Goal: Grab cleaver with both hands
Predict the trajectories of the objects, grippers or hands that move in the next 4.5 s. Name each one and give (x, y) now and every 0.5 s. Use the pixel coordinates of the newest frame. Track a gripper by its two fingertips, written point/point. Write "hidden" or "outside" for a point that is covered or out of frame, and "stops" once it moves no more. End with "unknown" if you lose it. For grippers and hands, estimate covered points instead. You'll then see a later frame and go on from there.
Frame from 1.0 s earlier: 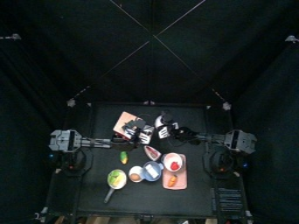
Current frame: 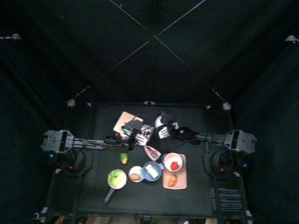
cleaver: (143, 125) (141, 128) (142, 134) (138, 142) (138, 153) (141, 158) (144, 159) (148, 160) (152, 160) (153, 159)
robot's left gripper: (139, 130)/(144, 133) (134, 130)/(139, 133) (131, 134)/(137, 138) (130, 140)/(134, 146) (131, 150)/(133, 156) (134, 156)/(133, 164) (137, 157)/(136, 164) (141, 156)/(140, 164) (143, 156)/(143, 163) (144, 155)/(144, 162)
robot's right gripper: (156, 129)/(160, 127) (156, 129)/(160, 127) (156, 129)/(160, 127) (161, 133)/(164, 130) (167, 146)/(169, 142) (170, 157)/(170, 152) (169, 161)/(169, 155) (167, 167)/(166, 157) (165, 165)/(164, 154) (162, 164)/(162, 154)

